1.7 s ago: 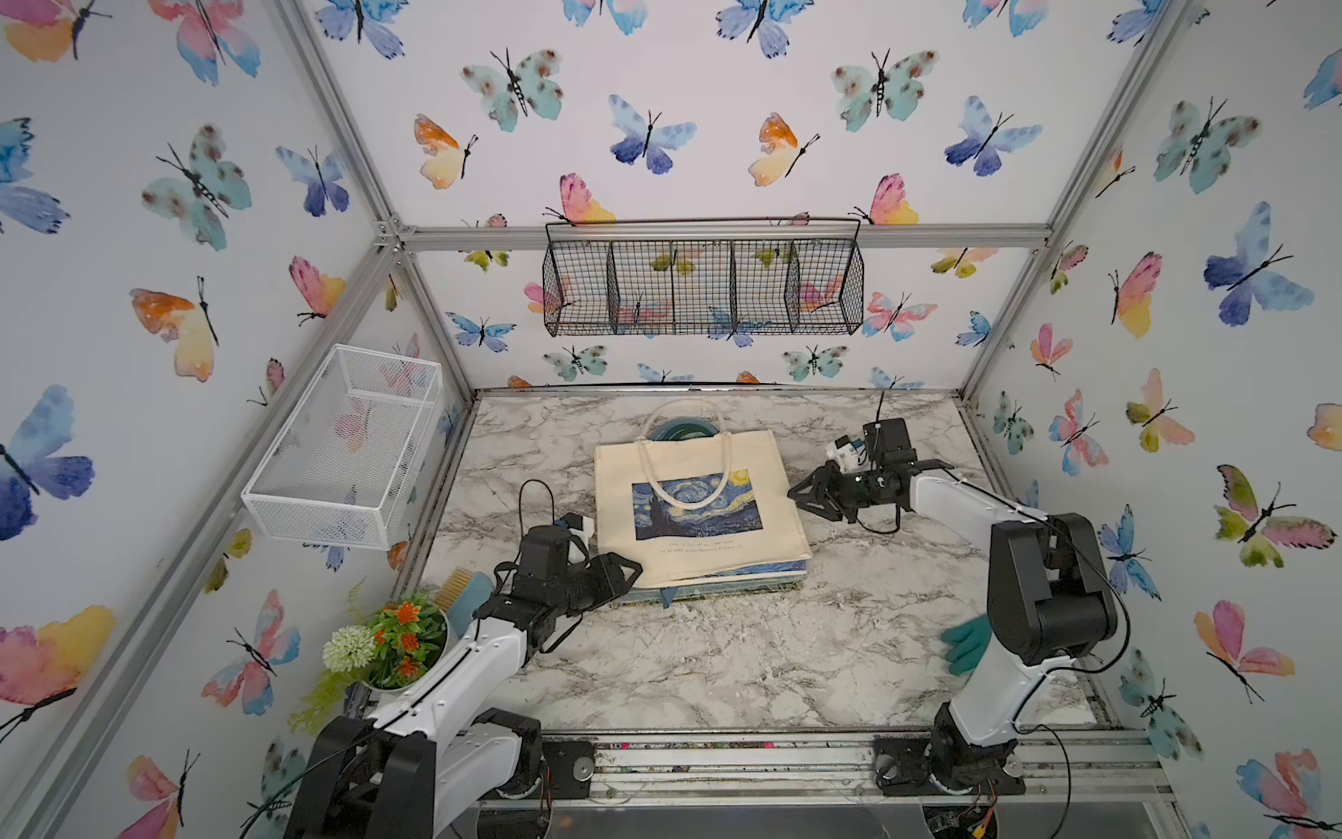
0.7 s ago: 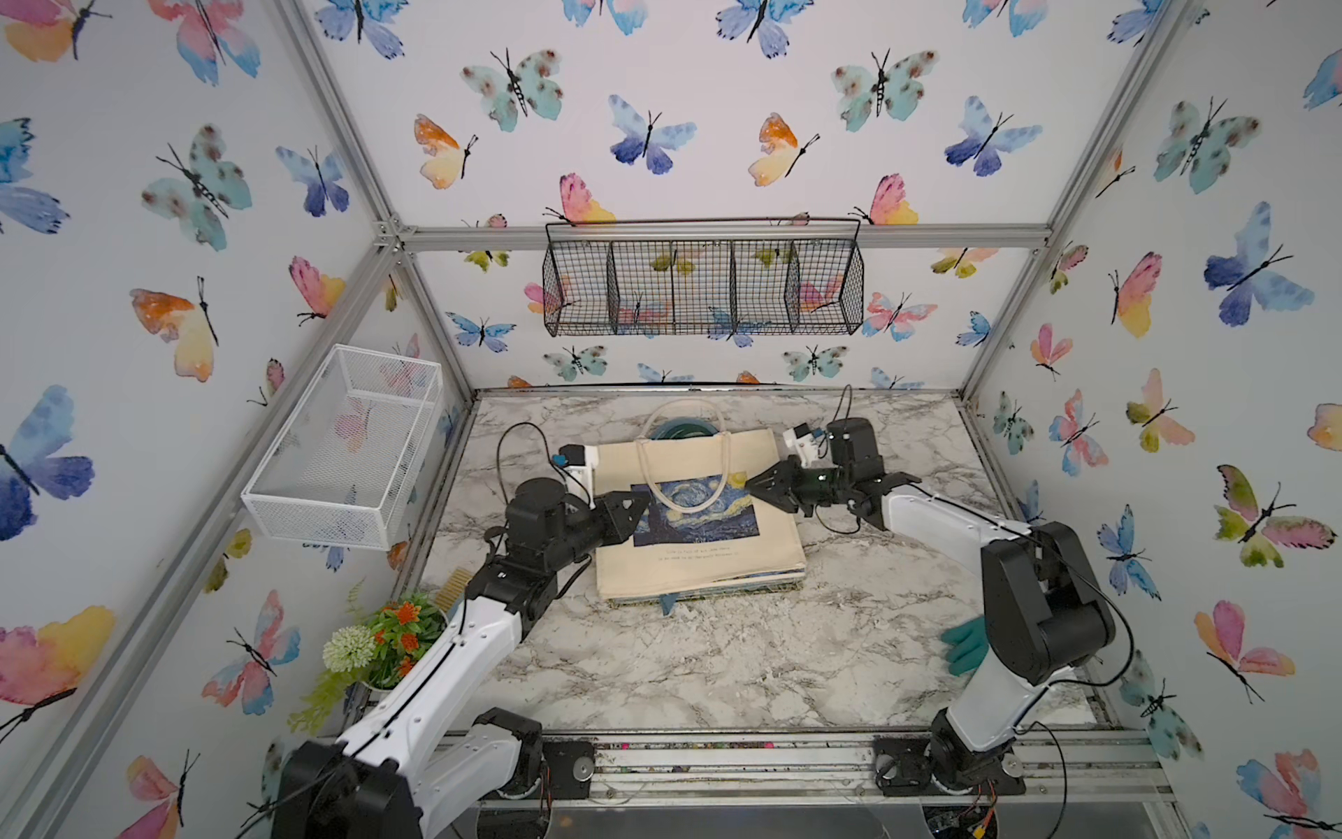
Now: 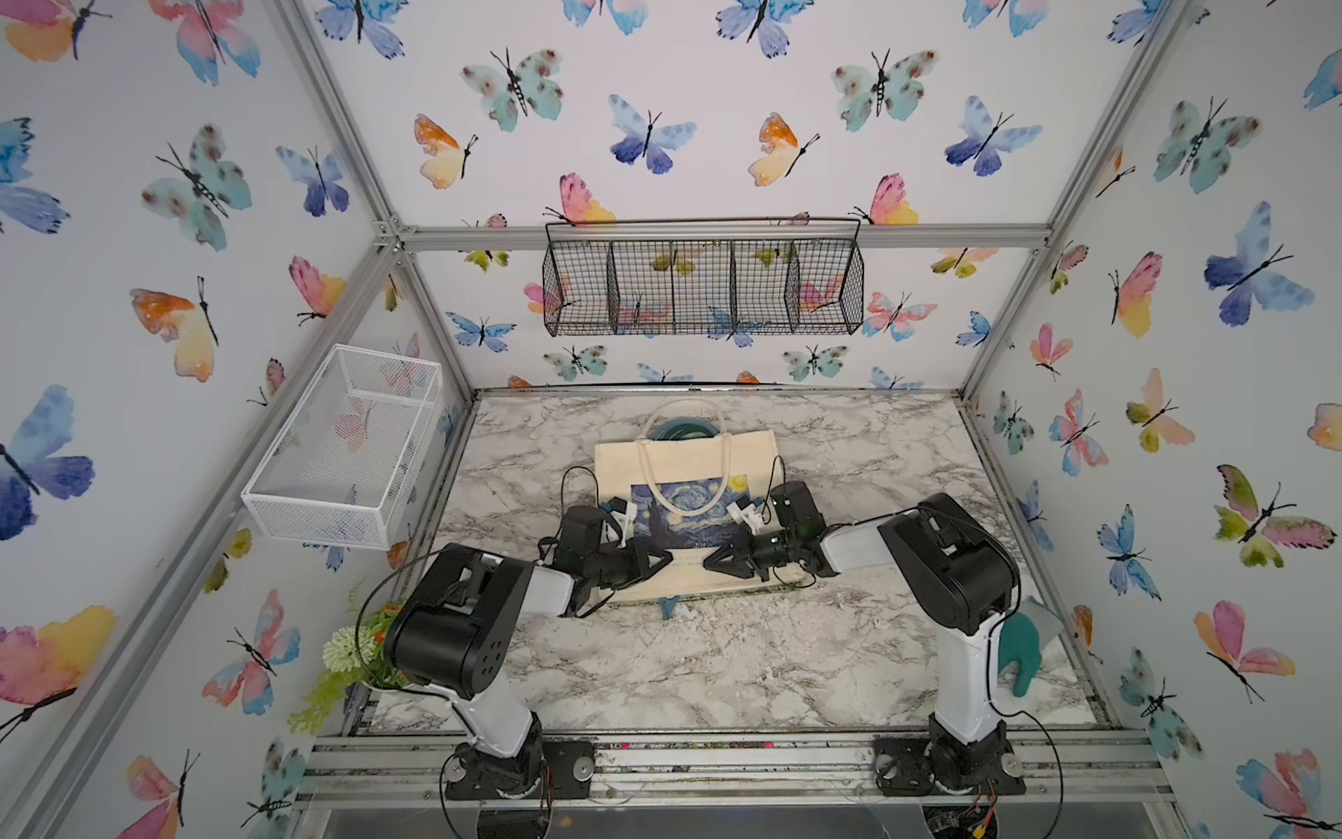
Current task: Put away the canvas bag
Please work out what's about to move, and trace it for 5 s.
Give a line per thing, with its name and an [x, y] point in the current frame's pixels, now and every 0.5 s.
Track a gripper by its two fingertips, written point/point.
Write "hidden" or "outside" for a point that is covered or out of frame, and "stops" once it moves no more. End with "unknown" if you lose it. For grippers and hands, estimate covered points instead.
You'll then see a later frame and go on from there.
robot's left gripper: [670, 557]/[670, 556] [659, 551]/[660, 550] [654, 543]/[654, 542] [681, 517]/[682, 516] [662, 545]/[663, 545] [661, 545]/[662, 545] [660, 546]/[661, 546] [657, 546]/[658, 546] [607, 535]/[635, 525] [586, 553]/[620, 541] [606, 548]/[619, 543]
robot's right gripper: [706, 561]/[706, 561] [750, 548]/[750, 549] [775, 528]/[775, 529] [746, 495]/[746, 495] [741, 498]/[741, 499] [724, 503]/[724, 503] [710, 411]/[710, 411] [755, 457]/[755, 457] [767, 479]/[794, 488] [774, 517]/[803, 523] [765, 519]/[787, 528]

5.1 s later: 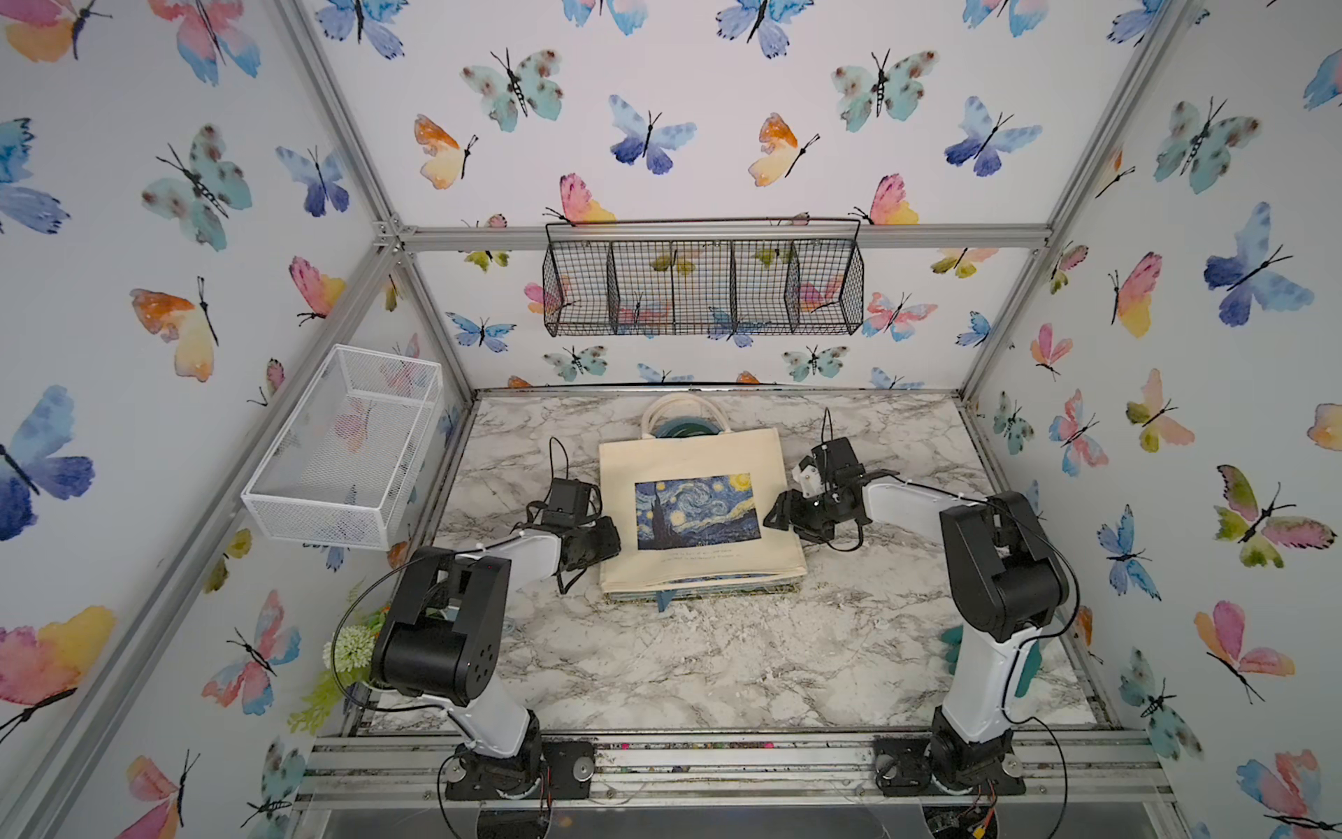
cream canvas bag with Starry Night print: [698, 505] [707, 501] [725, 499] [730, 499] stops
patterned tote bags with teal handles: [698, 516] [705, 512] [723, 510] stops
robot's left gripper: [608, 547]/[619, 542] [616, 541]/[627, 537] [636, 535]/[648, 530] [640, 534]/[652, 530] [644, 536]/[657, 532] [630, 516]/[644, 512] [705, 536]/[714, 536] [697, 562]/[706, 563] [681, 563]/[689, 563] [614, 489]/[648, 485] [498, 444]/[541, 417]
robot's right gripper: [765, 519]/[787, 528] [771, 519]/[795, 528] [790, 518]/[815, 528] [794, 517]/[821, 528] [805, 515]/[833, 525] [823, 495]/[851, 506] [757, 526]/[765, 528] [757, 560]/[766, 563] [800, 557]/[812, 561] [845, 465]/[867, 474] [898, 443]/[951, 466]

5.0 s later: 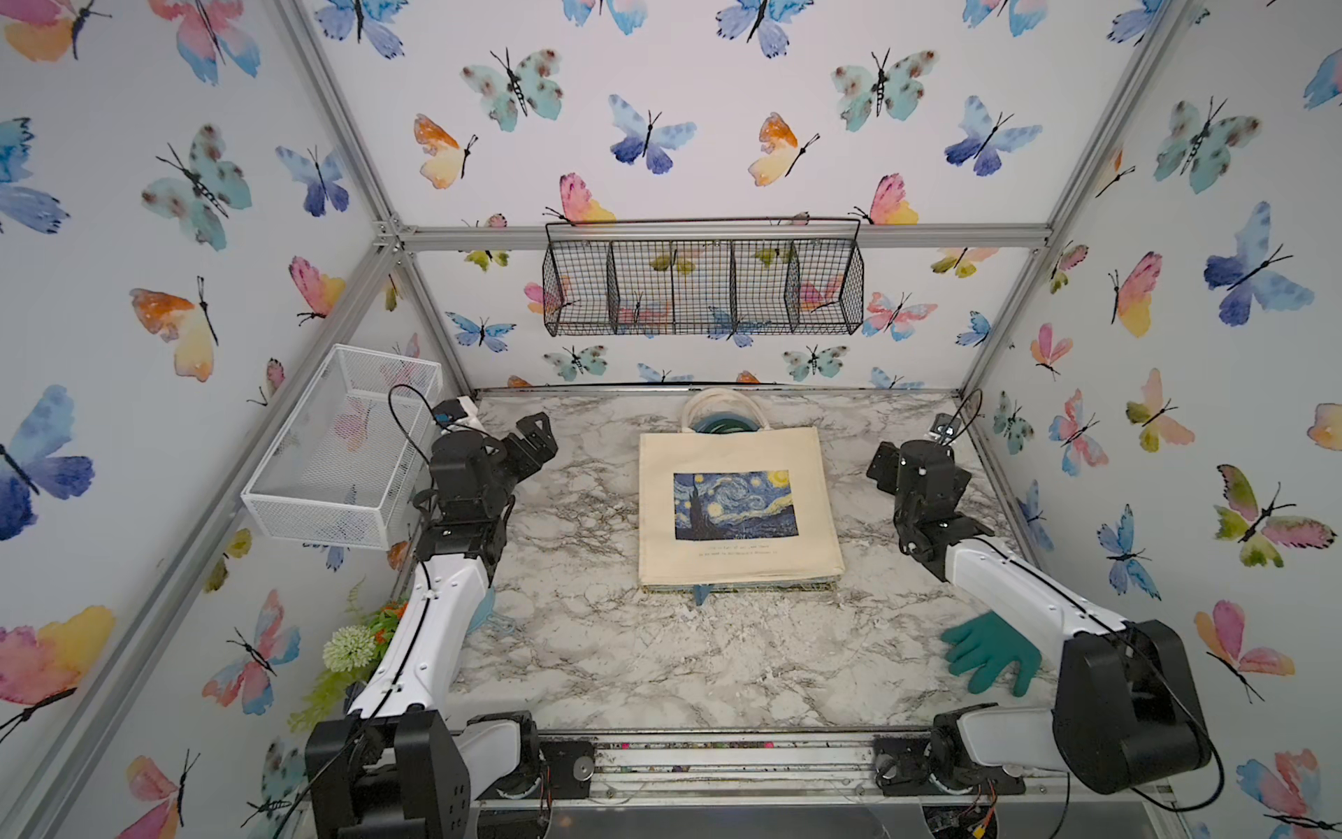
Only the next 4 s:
robot's left gripper: [498, 444]/[541, 417] [495, 496]/[549, 488] [519, 519]/[570, 519] [528, 522]/[578, 526] [532, 515]/[582, 521] [524, 518]/[576, 519] stops
robot's right gripper: [898, 443]/[951, 466] [894, 478]/[949, 492] [900, 489]/[958, 503] [908, 514]/[965, 532] [896, 504]/[950, 515] [882, 506]/[934, 512] stops

